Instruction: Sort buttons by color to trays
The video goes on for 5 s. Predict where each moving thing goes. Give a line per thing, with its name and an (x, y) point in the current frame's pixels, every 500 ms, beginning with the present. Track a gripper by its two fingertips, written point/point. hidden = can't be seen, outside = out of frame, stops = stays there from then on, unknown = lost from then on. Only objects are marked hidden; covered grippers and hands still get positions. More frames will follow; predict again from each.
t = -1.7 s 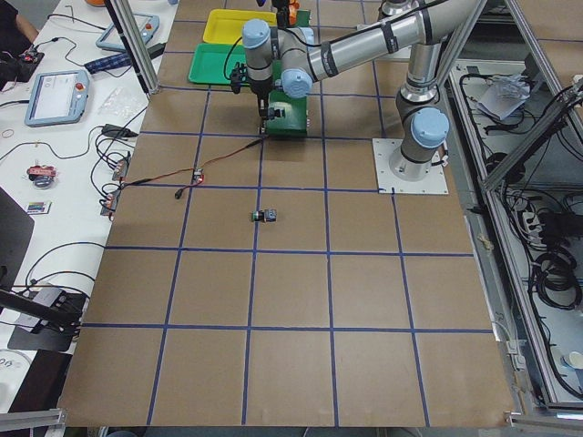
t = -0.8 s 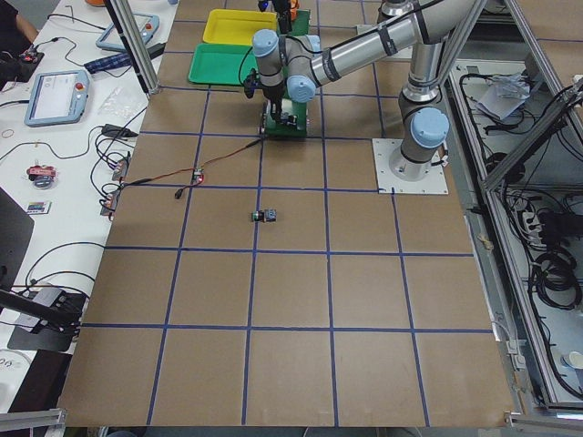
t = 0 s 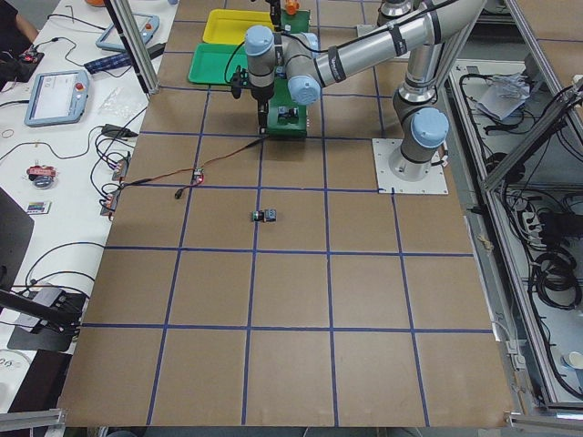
green push button: (288, 113) (287, 109) (287, 104) (288, 100) (288, 97) (288, 93) (289, 90) hidden hidden hidden hidden
green push button: (263, 216) (263, 216) (263, 216) (263, 216) (261, 208) (258, 200) (257, 188) (264, 158) (270, 127) (274, 117) (277, 117)
yellow push button: (280, 29) (262, 29) (250, 28) stops
yellow push button: hidden hidden (286, 66) (286, 63) (286, 60) (286, 57) (286, 55) hidden hidden hidden hidden
robot's left gripper: (265, 127)/(265, 108) (265, 175)/(264, 153) (267, 206)/(265, 184) (266, 219)/(264, 198) (267, 222)/(265, 205) (263, 217)/(263, 207) (253, 186)/(253, 177) (255, 138)/(254, 130) (271, 124)/(271, 116) (276, 125)/(275, 117) (278, 125)/(278, 116)
robot's right gripper: (278, 33)/(279, 29) (249, 22)/(250, 19) (245, 20)/(248, 14) (258, 19)/(262, 9) (278, 26)/(282, 18) (286, 30)/(289, 24) (284, 32)/(287, 25) stops

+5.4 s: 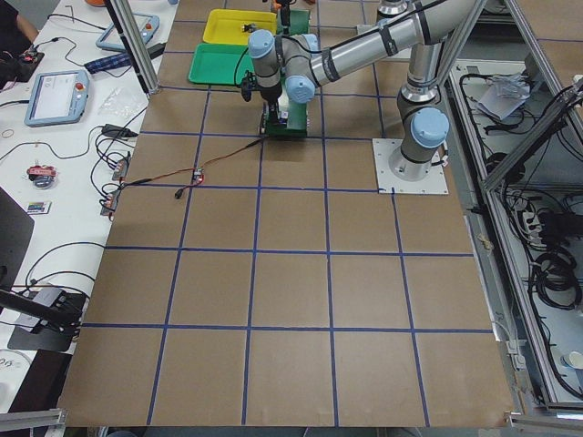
green push button: hidden (291, 67) (291, 66) (291, 63) (291, 60) (291, 56) (292, 52) (292, 50) (292, 47) (292, 43) (292, 40)
green push button: (278, 117) (278, 113) (278, 110) (279, 107) (279, 103) (279, 99) (280, 95) (280, 92) (280, 89) (280, 85) (281, 81)
robot's left gripper: (277, 126)/(277, 108) (271, 109)/(271, 91) (278, 82)/(277, 63) (286, 79)/(284, 62) (288, 77)/(286, 60) (289, 78)/(288, 60) (291, 78)/(289, 60) stops
robot's right gripper: (285, 35)/(287, 28) (285, 35)/(287, 28) (285, 36)/(287, 30) (280, 29)/(281, 26) (256, 22)/(257, 18) (249, 24)/(251, 18) (259, 15)/(260, 8) (279, 29)/(280, 22) (282, 31)/(283, 24) stops

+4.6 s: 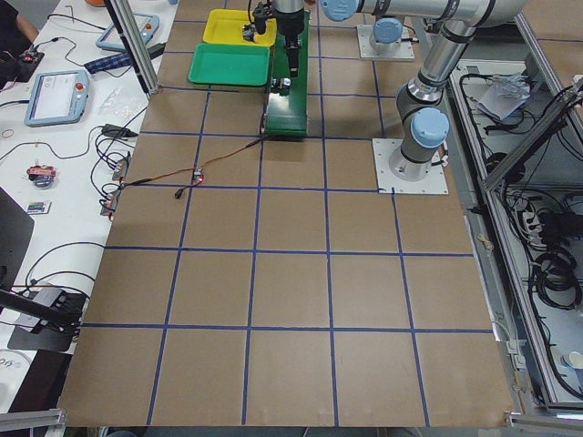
green push button: (292, 43) (292, 40) hidden hidden hidden hidden hidden hidden hidden (245, 57) (245, 57)
green push button: (281, 84) (281, 80) (281, 77) (281, 74) (281, 71) (281, 67) (281, 64) (282, 61) (282, 58) (282, 54) (283, 52)
robot's right gripper: (283, 32)/(285, 26) (285, 32)/(286, 27) (286, 33)/(287, 27) (286, 33)/(287, 27) (287, 33)/(288, 26) (289, 34)/(290, 28) (289, 32)/(290, 28) (270, 23)/(272, 20) (246, 35)/(247, 32) (243, 43)/(247, 36) (263, 26)/(267, 17)

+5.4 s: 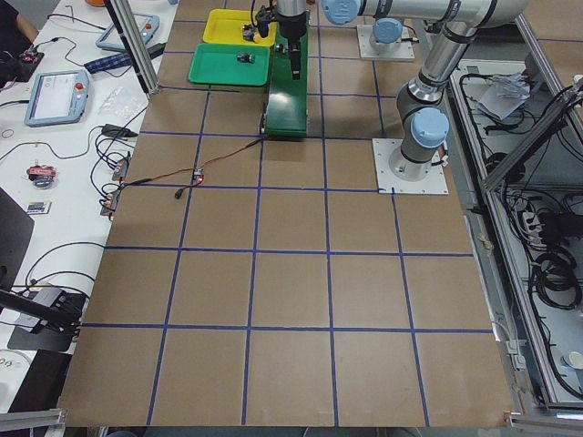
green push button: (283, 49) (283, 46) (283, 43) (283, 40) (283, 37) (284, 34) (284, 31) (284, 29) (284, 26) hidden hidden
robot's right gripper: (285, 22)/(287, 14) (287, 25)/(289, 19) (283, 27)/(285, 22) (284, 27)/(286, 22) (285, 28)/(287, 23) (286, 28)/(287, 23) (286, 28)/(288, 23) (287, 29)/(289, 24) (289, 30)/(291, 25) (289, 21)/(289, 17) (266, 19)/(267, 15)

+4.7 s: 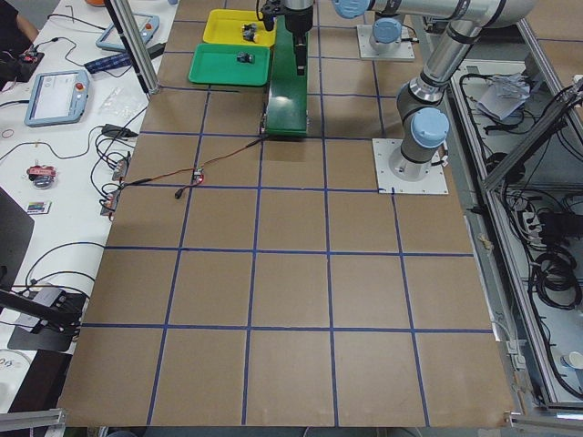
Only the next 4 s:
green push button: hidden (236, 36) (235, 43) (234, 55) (232, 66) stops
robot's right gripper: (281, 15)/(281, 11) (252, 30)/(253, 26) (237, 55)/(240, 50) (236, 48)/(241, 38) (268, 11)/outside outside stops

